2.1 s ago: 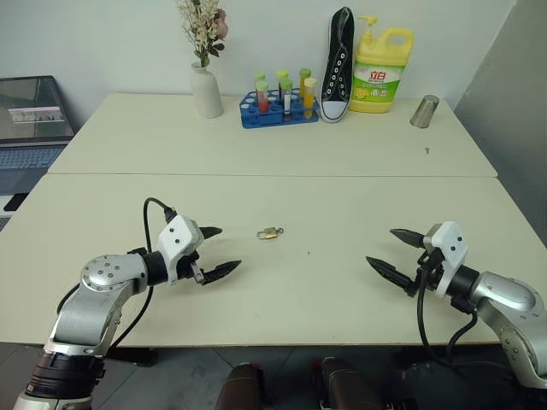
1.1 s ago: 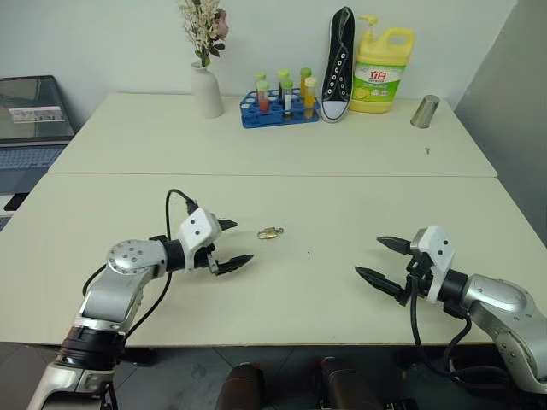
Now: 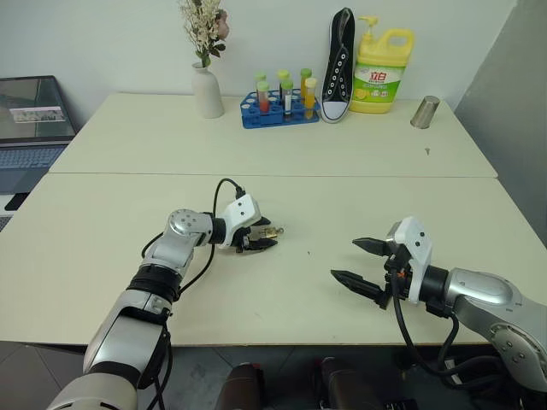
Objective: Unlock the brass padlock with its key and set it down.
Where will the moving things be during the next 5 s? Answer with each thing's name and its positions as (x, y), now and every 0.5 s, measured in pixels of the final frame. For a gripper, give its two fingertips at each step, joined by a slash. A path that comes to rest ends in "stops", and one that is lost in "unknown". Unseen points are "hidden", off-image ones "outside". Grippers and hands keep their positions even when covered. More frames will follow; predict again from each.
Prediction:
small brass padlock: (268, 233) (273, 245) (294, 238) (301, 230) stops
small padlock key: (279, 231) (284, 244) (308, 238) (315, 231) (314, 230) stops
left gripper: (272, 222)/(279, 242) (279, 239)/(281, 251) (303, 232)/(302, 244) (310, 224)/(308, 236) (308, 222)/(307, 234) (307, 222)/(306, 234) stops
right gripper: (352, 241)/(331, 271) (362, 241)/(340, 271) (363, 233)/(342, 266) (343, 226)/(327, 256) (324, 222)/(309, 249) (315, 223)/(306, 241) (311, 228)/(309, 234) (309, 229)/(309, 231) (308, 229)/(305, 234) (310, 228)/(302, 240) (309, 223)/(300, 240)

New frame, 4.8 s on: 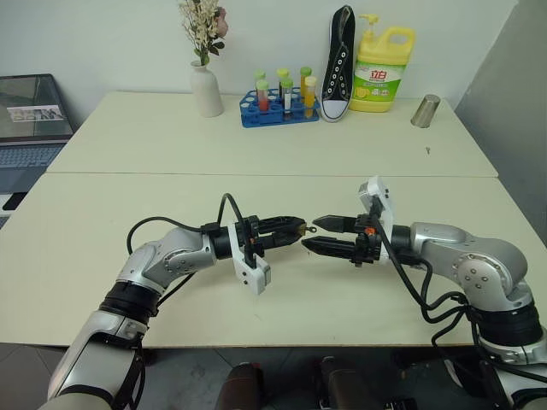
left gripper: (305, 222)/(303, 235) (305, 222)/(302, 235) (305, 222)/(301, 235) (300, 214)/(297, 225) (288, 194)/(288, 202) (276, 173)/(279, 178) (293, 205)/(293, 208) (297, 221)/(297, 224) (300, 226)/(300, 230) (294, 206)/(294, 209) (294, 220)/(294, 223)
right gripper: (312, 222)/(301, 242) (304, 225)/(298, 236) (300, 226)/(297, 234) (301, 226)/(299, 234) (307, 225)/(304, 233) stops

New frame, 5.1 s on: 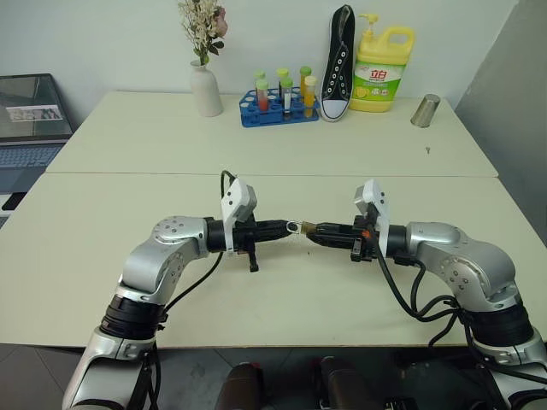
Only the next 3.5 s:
small brass padlock: (303, 228) (302, 229) (302, 231) (303, 234) (304, 247) (308, 253) stops
left gripper: (295, 224)/(295, 228) (297, 232)/(297, 236) (299, 220)/(299, 223) (282, 222)/(282, 233) (267, 244)/(265, 286) (271, 243)/(269, 288) (273, 239)/(276, 282) (275, 232)/(283, 273)
right gripper: (309, 226)/(306, 235) (309, 227)/(305, 236) (308, 230)/(304, 239) (309, 236)/(304, 245) (309, 250)/(306, 257) (314, 257)/(311, 263) (335, 255)/(328, 269) (354, 244)/(340, 273)

